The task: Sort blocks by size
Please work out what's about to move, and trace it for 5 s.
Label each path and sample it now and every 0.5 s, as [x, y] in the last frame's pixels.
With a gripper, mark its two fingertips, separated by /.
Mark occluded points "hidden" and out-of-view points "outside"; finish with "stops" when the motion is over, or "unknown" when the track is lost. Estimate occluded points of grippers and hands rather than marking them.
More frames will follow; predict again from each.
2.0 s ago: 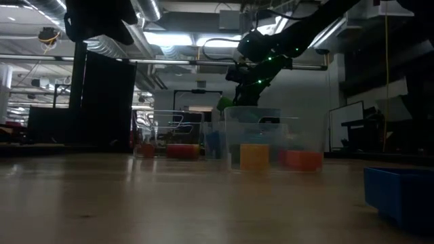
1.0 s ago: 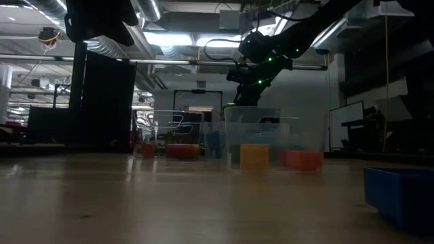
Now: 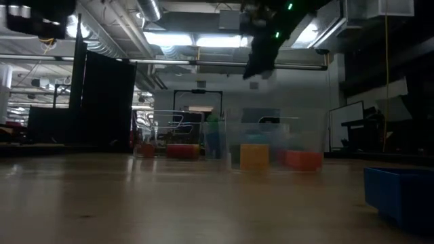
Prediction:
robot's left gripper: [55, 15]/outside [4, 2]/outside outside outside outside outside outside outside outside outside outside
robot's right gripper: [243, 79]/[245, 73] [255, 50]/[248, 53] [294, 38]/[274, 43] [313, 35]/[288, 41] [313, 36]/[288, 43] [312, 35]/[287, 42] [312, 35]/[287, 42] [312, 35]/[287, 42] [312, 35]/[287, 42] [312, 35]/[287, 42] [343, 54]/[316, 60]

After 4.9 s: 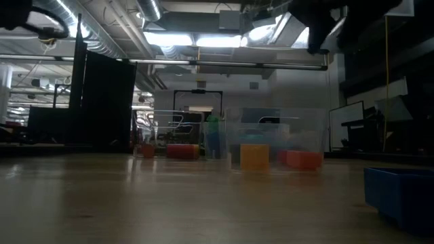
orange block: hidden [140, 35] [265, 50] [264, 92] [270, 125] [282, 155] stops
orange block: hidden hidden hidden hidden hidden hidden hidden hidden hidden [324, 98] [288, 108]
robot's left gripper: outside [140, 51]/[153, 26] [263, 55]/[272, 43] [262, 93]/[271, 85] [256, 100]/[269, 91] [264, 90]/[276, 76] [271, 70]/[283, 48] [291, 4]/outside outside outside outside
robot's right gripper: [333, 50]/[307, 55] [387, 54]/[359, 66] outside/[418, 61] outside outside outside outside outside outside [360, 141]/[334, 138] [272, 91]/[266, 85]

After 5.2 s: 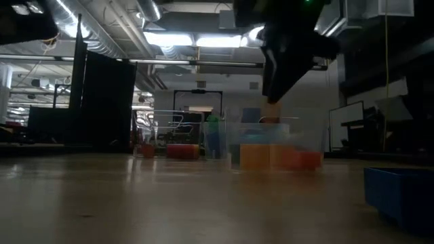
orange block: [282, 155] [285, 156] [285, 156] [285, 156] [285, 156] [285, 156] [285, 156] [285, 156] [285, 156] [288, 156] [295, 156]
orange block: hidden hidden hidden hidden hidden hidden hidden [7, 138] [20, 120] [65, 107] [155, 102]
clear plastic bin: [275, 140] [275, 140] [275, 140] [275, 140] [275, 140] [275, 140] [275, 140] [275, 140] [275, 140] [278, 140] [288, 140]
robot's left gripper: outside outside outside outside outside outside outside outside outside [134, 88]/[134, 88] [227, 92]/[227, 92]
robot's right gripper: [266, 104]/[262, 97] [262, 113]/[260, 108] [291, 112]/[283, 107] [309, 104]/[297, 97] [326, 100]/[310, 92] [364, 91]/[338, 83] outside/[391, 69] outside outside outside outside

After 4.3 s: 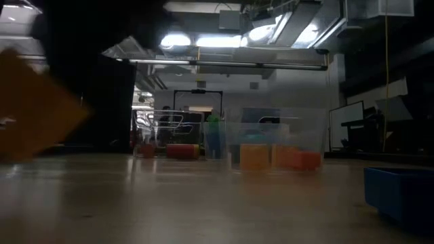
orange block: [285, 156] [292, 156] [300, 156] stops
orange block: [28, 110] [119, 104] [210, 98] [249, 106] [254, 124] [258, 142] stops
dark blue block: [404, 199] [404, 199] [404, 199] [404, 199] [404, 199] [404, 199] [407, 199] [409, 198] [403, 176] [303, 77] [274, 83]
clear plastic bin: [275, 140] [284, 140] [293, 140] [297, 140] stops
robot's left gripper: [67, 108]/[67, 108] [204, 86]/[204, 86] [249, 88]/[249, 88] [240, 99]/[242, 98] [242, 93]/[248, 89] [239, 25]/[243, 19] outside outside outside outside outside
robot's right gripper: outside outside outside outside outside outside [408, 133]/[350, 129] [417, 231]/[360, 200] [393, 199]/[355, 182] [278, 74]/[269, 71] [264, 100]/[261, 95]

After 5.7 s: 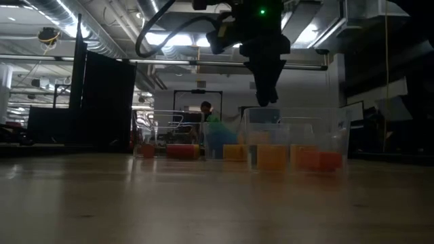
dark blue block: [267, 94] [267, 99] [268, 104] [276, 111] [295, 120] [300, 125] [297, 126] [293, 128] [289, 129] hidden hidden
robot's right gripper: [261, 107]/[260, 103] [261, 107]/[261, 104] [257, 110]/[260, 107] [281, 127]/[279, 121] [303, 135]/[298, 130] [298, 137]/[294, 132] [292, 138]/[289, 133] [283, 142]/[280, 135] [298, 128]/[293, 123] [325, 19]/[311, 31] outside

